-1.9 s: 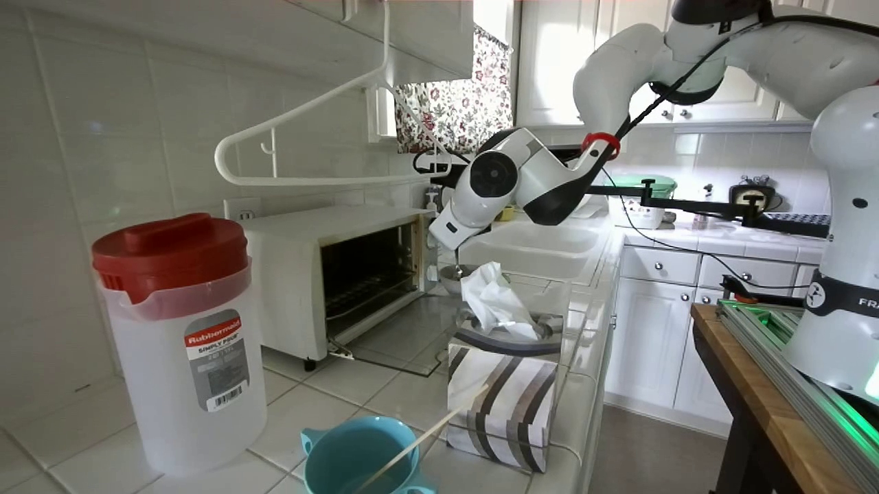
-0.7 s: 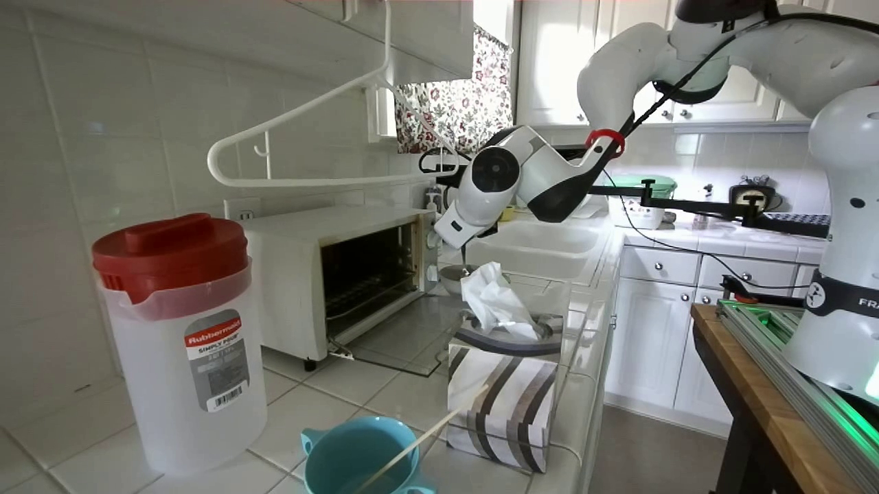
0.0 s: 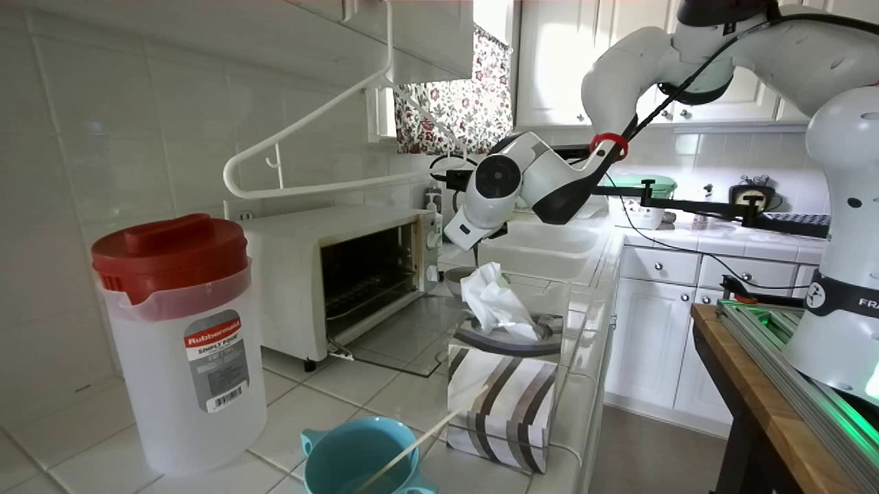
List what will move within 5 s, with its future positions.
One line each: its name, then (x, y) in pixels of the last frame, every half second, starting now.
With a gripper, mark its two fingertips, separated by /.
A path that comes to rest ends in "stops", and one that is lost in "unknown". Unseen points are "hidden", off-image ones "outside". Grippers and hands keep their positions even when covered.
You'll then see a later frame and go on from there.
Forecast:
gripper: (470, 238)/(477, 238) (459, 236)/(466, 236) (456, 237)/(463, 237) (468, 237)/(475, 237) (464, 234)/(471, 234) (461, 236)/(468, 237) (466, 238)/(474, 238) (458, 237)/(484, 237) (453, 234)/(488, 235) (460, 232)/(495, 234) (466, 239)/(500, 243)

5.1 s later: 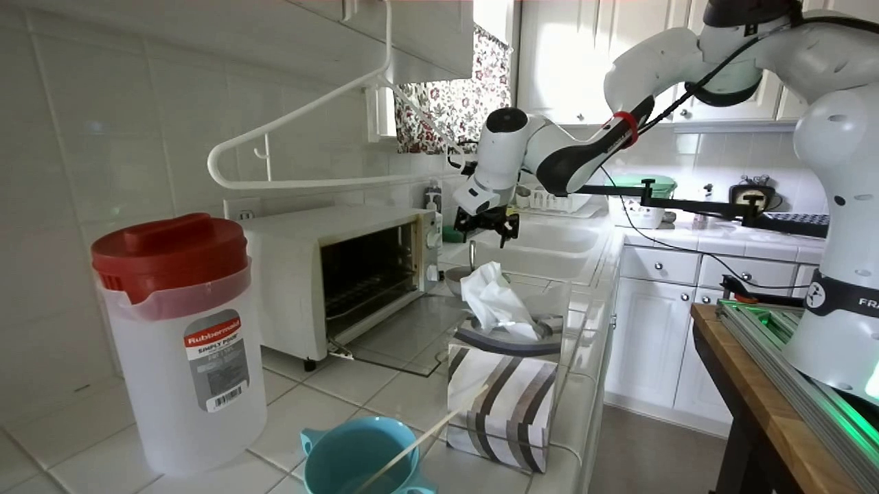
gripper: (465, 240)/(499, 245) (463, 246)/(497, 253) (462, 250)/(494, 257) (468, 257)/(482, 260) (471, 257)/(477, 259) (462, 247)/(469, 249) (460, 239)/(466, 241) (458, 238)/(466, 240) (480, 216)/(509, 221) (512, 207)/(551, 208) (513, 205)/(550, 208)

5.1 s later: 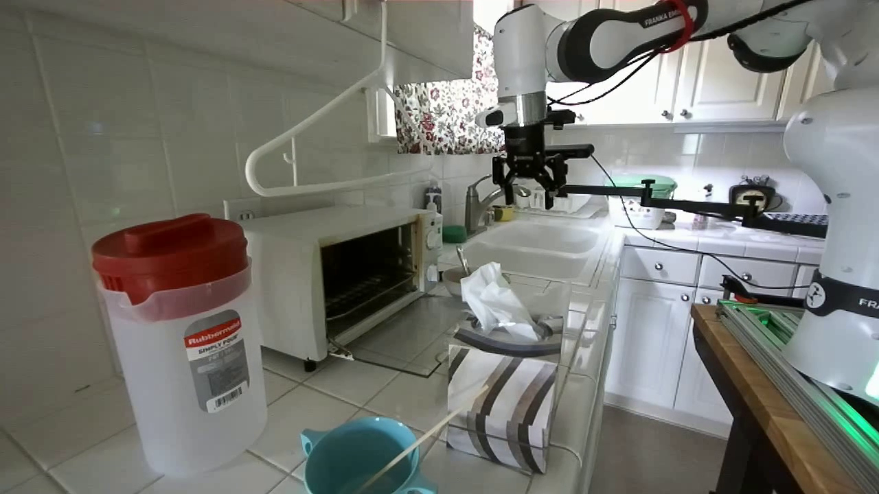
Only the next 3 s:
gripper: (510, 204)/(546, 208) (516, 204)/(545, 213) (524, 206)/(540, 213) (522, 203)/(533, 210) (534, 202)/(534, 215) (531, 205)/(520, 218) (516, 206)/(502, 217)

